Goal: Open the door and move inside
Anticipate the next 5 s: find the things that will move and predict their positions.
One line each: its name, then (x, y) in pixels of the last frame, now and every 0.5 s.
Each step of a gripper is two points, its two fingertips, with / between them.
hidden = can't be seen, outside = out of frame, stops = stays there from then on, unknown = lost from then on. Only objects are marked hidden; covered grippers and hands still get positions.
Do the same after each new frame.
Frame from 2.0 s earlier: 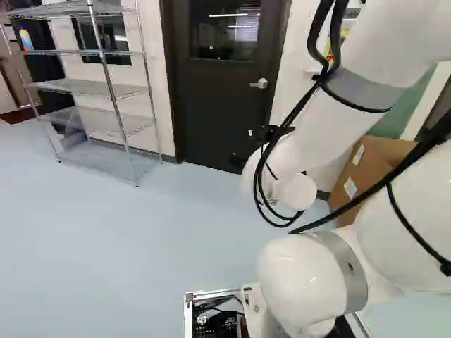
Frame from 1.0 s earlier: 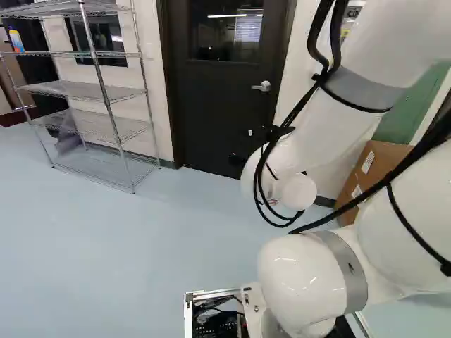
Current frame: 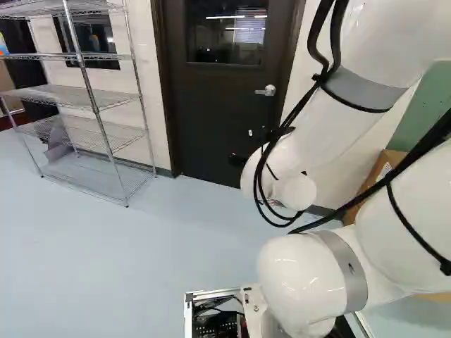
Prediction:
dark door with window: (225, 89) (215, 92) (205, 95) (201, 98) (199, 100) (196, 103) (194, 106) stops
robot's right gripper: (233, 153)/(264, 152) (233, 153)/(264, 152) (233, 153)/(264, 152) (233, 153)/(264, 152) (233, 153)/(264, 152) (233, 153)/(264, 152) (233, 153)/(264, 152) (233, 147)/(263, 146) (231, 134)/(260, 133) (231, 124)/(260, 123) (230, 114)/(259, 114)

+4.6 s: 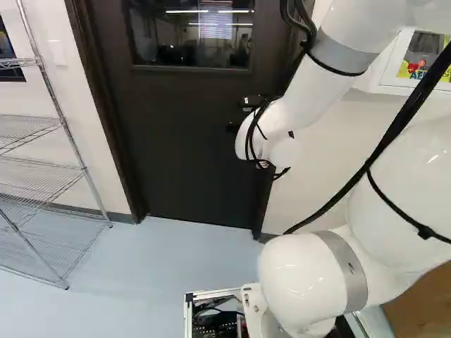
robot's right gripper: (230, 123)/(260, 122) (230, 113)/(259, 112) (230, 103)/(259, 103) (229, 93)/(258, 93) (226, 94)/(255, 94) (225, 96)/(253, 96) (225, 104)/(252, 104) (225, 112)/(251, 111) (224, 119)/(250, 118) (224, 122)/(250, 122) (227, 121)/(253, 122)

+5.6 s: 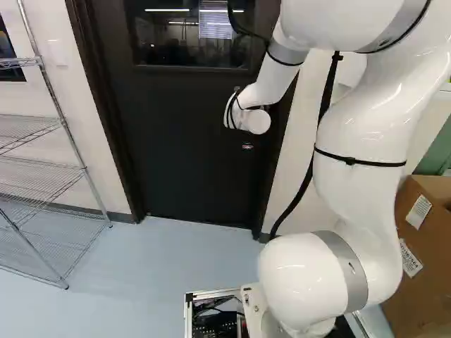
robot's right gripper: (230, 117)/(254, 120) (232, 114)/(256, 119) (234, 111)/(256, 118) (233, 108)/(254, 116) (232, 106)/(252, 113) (231, 106)/(251, 113) (232, 107)/(253, 115) (233, 108)/(254, 115) (231, 108)/(254, 114) (225, 109)/(250, 111) (218, 114)/(244, 113)

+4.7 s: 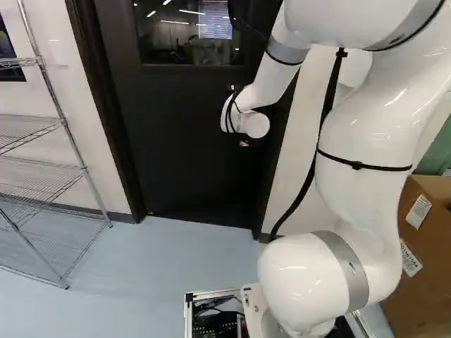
dark door with window: (189, 101) (189, 101) (189, 101) (189, 101) (189, 101) (190, 102) (189, 105) (188, 108) (181, 113) (187, 117) (189, 118)
robot's right gripper: (222, 110)/(247, 111) (216, 117)/(242, 114) (214, 125)/(241, 120) stops

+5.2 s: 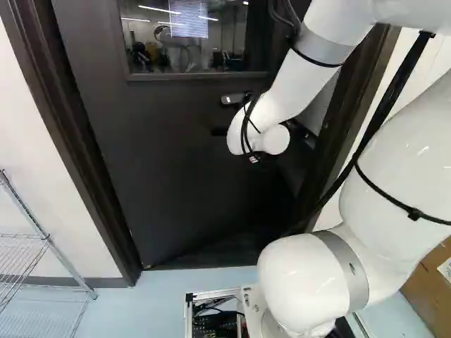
dark door with window: (189, 118) (189, 118) (188, 118) (182, 116) (176, 114) (171, 113) (166, 111) (161, 110) (156, 108) (153, 108) (148, 107)
robot's right gripper: (214, 126)/(241, 121) (215, 126)/(242, 121) (223, 123)/(251, 123) (224, 120)/(250, 124) (216, 117)/(242, 120) (211, 114)/(236, 118) (208, 111)/(232, 118) (202, 109)/(224, 115) (195, 107)/(217, 113) (189, 106)/(211, 112) (180, 107)/(203, 111)

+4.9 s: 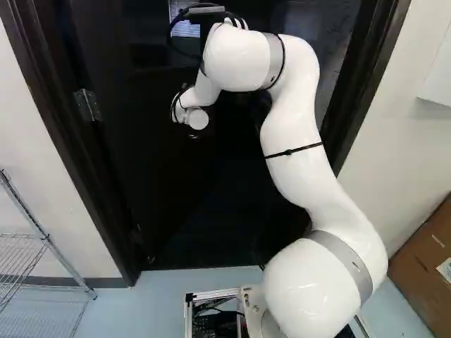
dark door with window: (149, 107) (144, 106) (140, 105) (134, 105) (129, 105) (122, 106) (116, 107) (111, 109) (106, 113) stops
robot's right gripper: (182, 106)/(204, 111) (172, 107)/(195, 111) (162, 108)/(185, 110) (152, 109)/(176, 110) (143, 112)/(167, 111) (134, 115)/(158, 113) (127, 118)/(151, 114) (131, 118)/(156, 114) (140, 119)/(165, 115) (150, 119)/(173, 115) (159, 119)/(183, 115)

